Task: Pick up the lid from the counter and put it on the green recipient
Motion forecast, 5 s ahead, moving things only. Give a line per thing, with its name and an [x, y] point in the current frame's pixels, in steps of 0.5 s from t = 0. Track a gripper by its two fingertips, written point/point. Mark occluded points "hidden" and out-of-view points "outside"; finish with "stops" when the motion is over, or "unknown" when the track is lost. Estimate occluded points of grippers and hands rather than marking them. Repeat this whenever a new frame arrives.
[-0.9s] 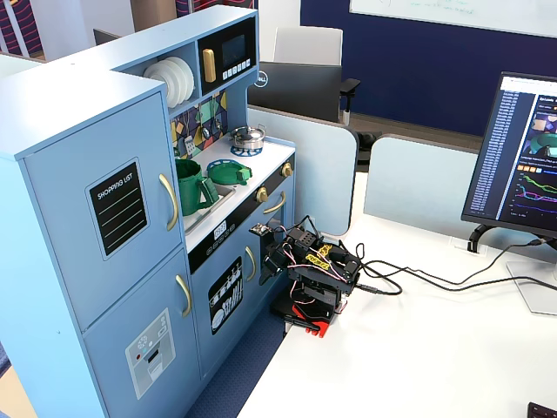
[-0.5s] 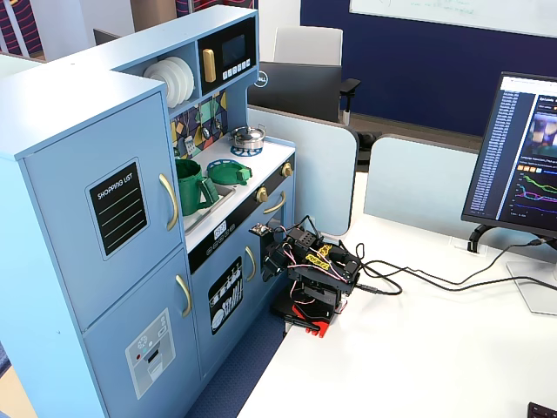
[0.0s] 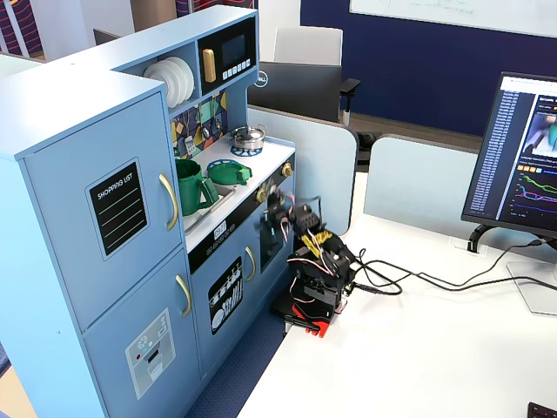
green lid: [229, 173] [229, 173] [229, 173] [224, 168] [211, 156] [198, 148] [186, 157] [186, 161] [185, 166] stops
black robot gripper: [264, 246]/[267, 243] [244, 202]/[253, 199] [232, 178]/[243, 175] [225, 170]/[235, 166] [216, 158]/[224, 154] [206, 150]/[212, 145] [193, 157]/[199, 153] [193, 162]/[200, 156] [192, 168]/[199, 161] [189, 170]/[198, 162] [188, 181]/[206, 165]

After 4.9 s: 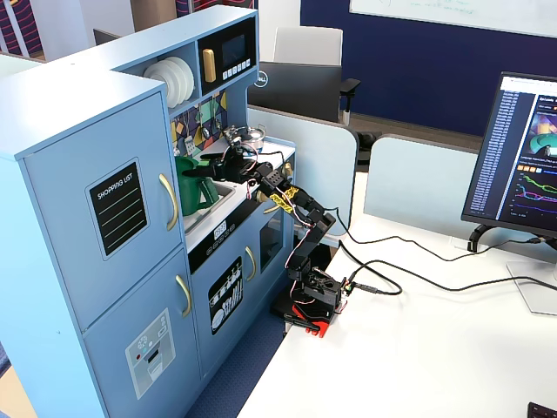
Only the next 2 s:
black robot gripper: [182, 173]/[200, 157] [214, 212]/[232, 198] [238, 245]/[253, 233] [252, 266]/[259, 259] [262, 283]/[264, 280]

